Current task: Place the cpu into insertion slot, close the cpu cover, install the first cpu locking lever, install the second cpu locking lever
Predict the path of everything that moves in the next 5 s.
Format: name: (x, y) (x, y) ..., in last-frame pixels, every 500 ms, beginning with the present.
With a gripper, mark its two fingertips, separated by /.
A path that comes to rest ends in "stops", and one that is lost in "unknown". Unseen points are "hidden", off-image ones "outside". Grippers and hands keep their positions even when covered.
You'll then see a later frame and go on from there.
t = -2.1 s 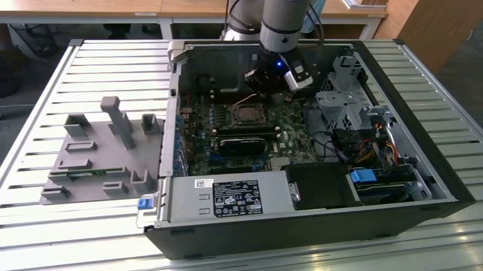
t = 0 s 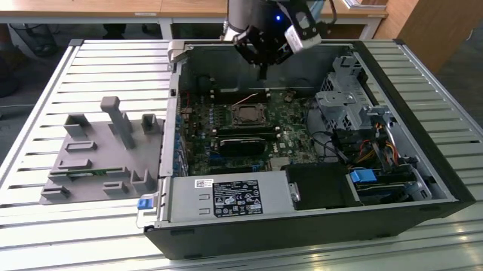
gripper: (262, 78)/(261, 78) (258, 64)/(257, 64) (257, 62)/(257, 62) (257, 62)/(257, 62) (257, 62)/(257, 62) (257, 64)/(256, 64) (257, 65)/(256, 65) (256, 66)/(256, 66) (256, 68)/(256, 68) stops

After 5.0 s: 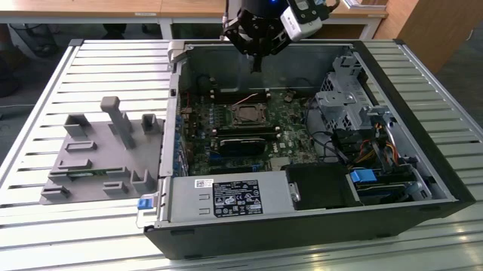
gripper: (256, 71)/(256, 71) (256, 72)/(255, 72) (256, 73)/(255, 73) (256, 74)/(255, 74) (255, 76)/(255, 76) (255, 78)/(255, 78) (255, 81)/(255, 81) (255, 82)/(255, 82) (254, 84)/(254, 84) stops

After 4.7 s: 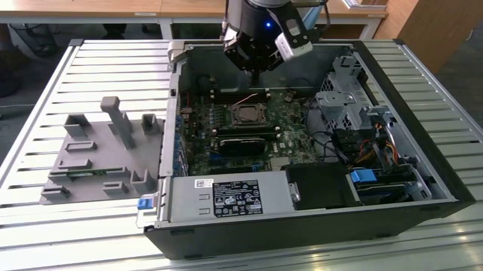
gripper: (254, 85)/(254, 85) (253, 87)/(253, 87) (253, 88)/(253, 88) (253, 87)/(253, 87) (253, 88)/(252, 88) (252, 89)/(252, 89) (252, 89)/(252, 89) (252, 89)/(251, 89) (251, 91)/(251, 91) (251, 92)/(251, 92) (251, 96)/(250, 96)

